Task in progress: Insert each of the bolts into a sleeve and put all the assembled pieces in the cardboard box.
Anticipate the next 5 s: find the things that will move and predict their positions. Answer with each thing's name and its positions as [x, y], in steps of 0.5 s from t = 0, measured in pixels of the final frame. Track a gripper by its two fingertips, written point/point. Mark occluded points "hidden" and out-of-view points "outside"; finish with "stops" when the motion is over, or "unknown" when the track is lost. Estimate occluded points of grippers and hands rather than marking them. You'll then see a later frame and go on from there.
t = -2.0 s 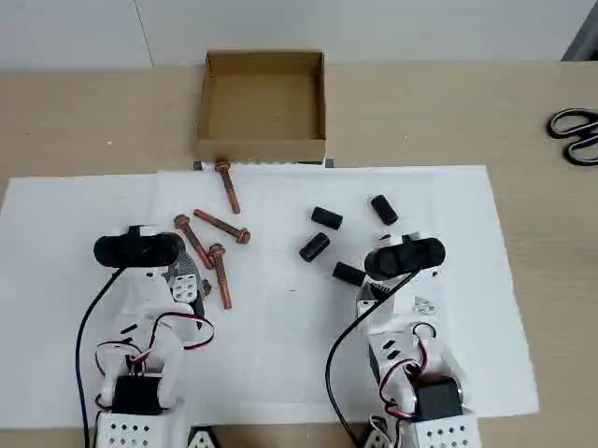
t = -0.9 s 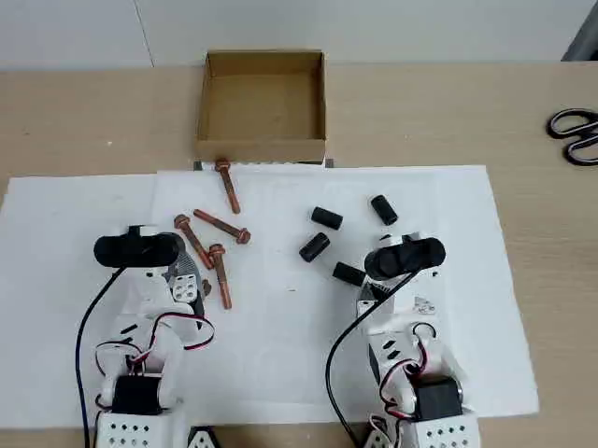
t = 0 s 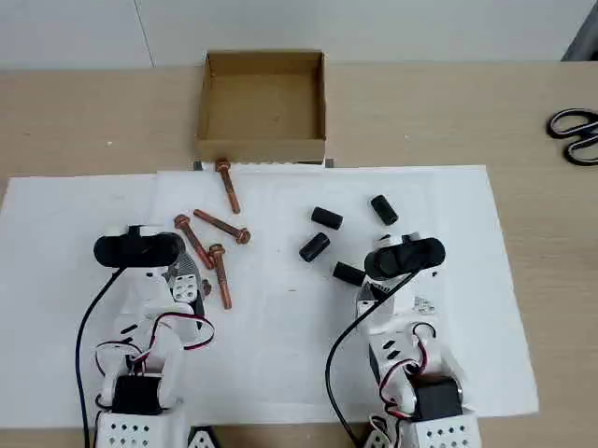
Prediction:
black sleeve: [392, 250] [392, 250] [392, 250] hidden [392, 250] [392, 250] [392, 250] [392, 250] [392, 251] [395, 251] [404, 249]
left gripper: [176, 250]/[183, 250] [176, 250]/[183, 250] [176, 250]/[183, 250] [176, 250]/[184, 250] [189, 260]/[196, 261] [186, 228]/[194, 230] [185, 204]/[200, 205] [185, 203]/[215, 204] [186, 207]/[217, 210] [187, 213]/[217, 216] [188, 217]/[216, 220]
right gripper: [369, 273]/[377, 270] [373, 272]/[390, 269] [385, 258]/[411, 256] [389, 240]/[417, 238] [387, 237]/[414, 232] [381, 233]/[409, 226] [376, 245]/[405, 236] [374, 251]/[404, 242] [378, 254]/[402, 246] [386, 253]/[403, 247] [396, 250]/[413, 244]

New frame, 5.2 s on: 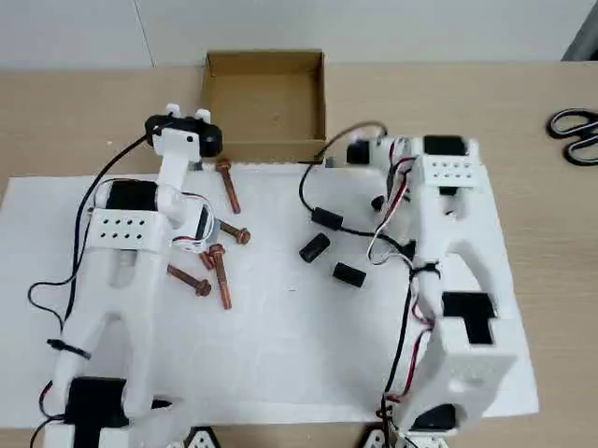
copper bolt: [227, 185] [227, 185] [227, 185] [227, 185] [227, 185] [227, 185] [227, 185] [227, 185] [226, 186] [227, 180] [234, 142]
black sleeve: [408, 248] [429, 239] [428, 265] [428, 291] [428, 296] [428, 296] [428, 296] [428, 296] [428, 296] [430, 294] [436, 286]
left gripper: [188, 218]/[216, 222] [191, 169]/[217, 171] [200, 171]/[226, 170] [210, 172]/[235, 169] [212, 166]/[237, 162] [211, 164]/[237, 161] [211, 174]/[236, 170] [214, 179]/[236, 176] [217, 180]/[233, 177] [221, 173]/[233, 170] [227, 135]/[240, 132]
right gripper: [400, 249]/[417, 244] [420, 240]/[437, 234] [419, 265]/[437, 260] [419, 291]/[436, 285] [419, 296]/[436, 290] [419, 296]/[436, 290] [419, 296]/[436, 290] [419, 296]/[436, 290] [419, 296]/[436, 290] [420, 294]/[438, 289] [427, 287]/[446, 282]

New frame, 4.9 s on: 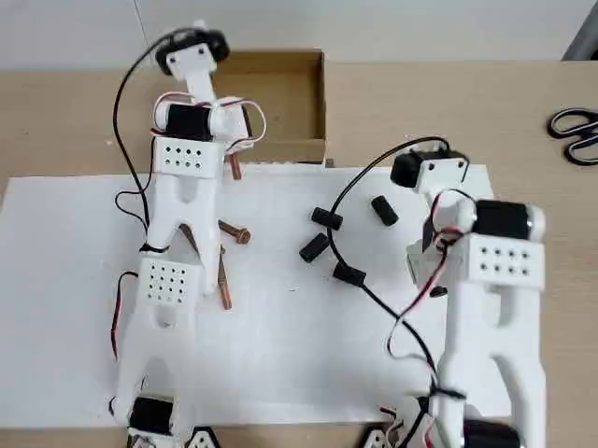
copper bolt: [232, 151] [244, 105] [208, 41] [168, 60] [156, 130] [163, 194] [180, 219] [207, 241] [238, 252] [245, 244] [256, 243]
black sleeve: [436, 286] hidden hidden [436, 292] [414, 286] [372, 275] [343, 279] hidden hidden hidden hidden
left gripper: [225, 145]/[237, 142] [235, 95]/[249, 93] [198, 31]/[219, 30] [157, 50]/[180, 52] [145, 124]/[167, 126] [154, 187]/[174, 186] [166, 207]/[184, 202] [192, 225]/[208, 220] [223, 236]/[240, 231] [229, 229]/[246, 224] [240, 228]/[256, 224]
right gripper: [426, 287]/[445, 282] [433, 287]/[452, 284] [432, 285]/[453, 281] [425, 287]/[446, 283] [402, 281]/[424, 277] [358, 267]/[379, 263] [307, 280]/[327, 272] [268, 300]/[286, 287] [264, 303]/[281, 290] [267, 299]/[284, 286] [269, 295]/[286, 283]

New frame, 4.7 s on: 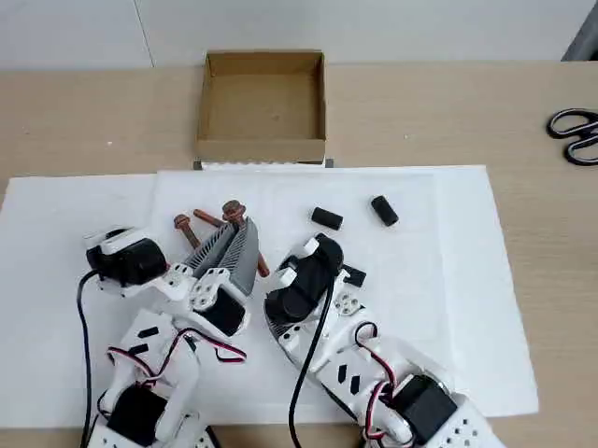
copper bolt: [248, 237] [261, 246] [267, 252] [277, 269] [293, 281] [303, 287] [326, 266] [332, 200] [301, 129] [294, 96] hidden
black sleeve: hidden hidden hidden hidden hidden hidden hidden [330, 181] [300, 124] [293, 94] hidden
left gripper: [231, 223]/[248, 217] [246, 232]/[262, 228] [252, 237]/[268, 234] [261, 257]/[277, 257] [274, 268]/[285, 270] [258, 269]/[272, 268] [214, 262]/[247, 265] [189, 269]/[225, 276] [189, 274]/[221, 281] [197, 277]/[225, 286] [197, 277]/[225, 286]
right gripper: [268, 299]/[285, 286] [270, 293]/[287, 281] [271, 294]/[288, 282] [280, 295]/[297, 283] [285, 286]/[303, 276] [287, 279]/[306, 271] [309, 257]/[330, 249] [315, 194]/[339, 187] [289, 126]/[309, 119] [283, 97]/[303, 91] [287, 96]/[311, 88]

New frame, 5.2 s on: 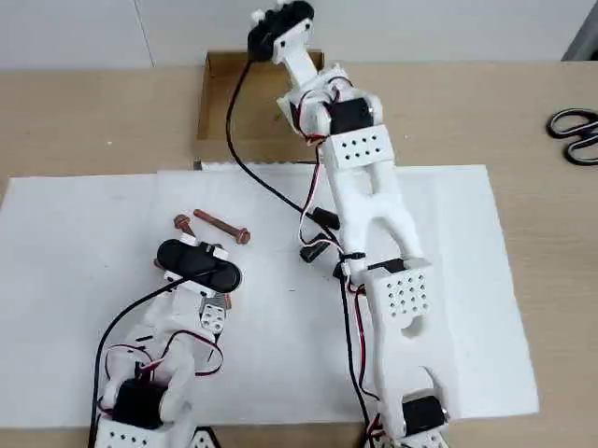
black sleeve: [327, 218] [327, 218] [327, 218] [327, 219] [326, 222] [326, 224] [327, 223] [334, 202] [382, 218] [429, 259] [439, 284]
left gripper: [197, 277]/[225, 286] [197, 277]/[225, 286] [197, 277]/[225, 286] [197, 277]/[225, 286] [197, 277]/[225, 286] [197, 277]/[225, 286] [197, 277]/[225, 286] [197, 277]/[225, 286] [192, 264]/[222, 273] [180, 245]/[213, 253] [167, 222]/[200, 228]
right gripper: [289, 96]/[315, 87] [300, 115]/[328, 105] [301, 175]/[327, 161] [315, 208]/[332, 191] [318, 221]/[332, 202] [322, 233]/[331, 213] [324, 231]/[331, 214] [330, 208]/[337, 192] [378, 226]/[386, 209] [425, 265]/[434, 249] [434, 289]/[443, 274]

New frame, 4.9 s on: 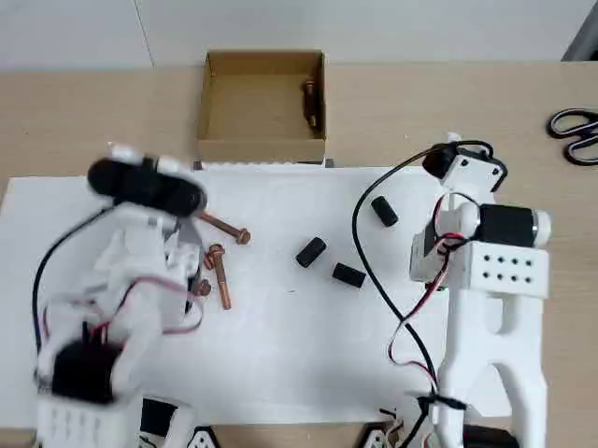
copper bolt: [221, 275] [221, 275] [221, 275] [221, 275] [221, 275] [221, 275] [221, 275] [211, 260] [200, 237] [186, 205] [177, 185]
black sleeve: [435, 281] [455, 297] [452, 303] [452, 303] [452, 303] [452, 303] [452, 303] [452, 303] [451, 299] [448, 290] [446, 282]
left gripper: [162, 217]/[194, 223] [189, 245]/[222, 250] [197, 265]/[225, 269] [202, 268]/[228, 273] [201, 270]/[230, 274] [201, 271]/[232, 275] [202, 273]/[233, 275] [201, 252]/[222, 255] [194, 227]/[209, 229] [177, 195]/[196, 193] [164, 174]/[185, 168]
right gripper: [430, 286]/[439, 271] [449, 301]/[460, 287] [447, 309]/[457, 294] [447, 309]/[457, 294] [447, 309]/[457, 294] [447, 309]/[457, 294] [447, 309]/[457, 294] [447, 309]/[457, 294] [444, 302]/[457, 289] [437, 285]/[456, 278] [423, 269]/[447, 265]

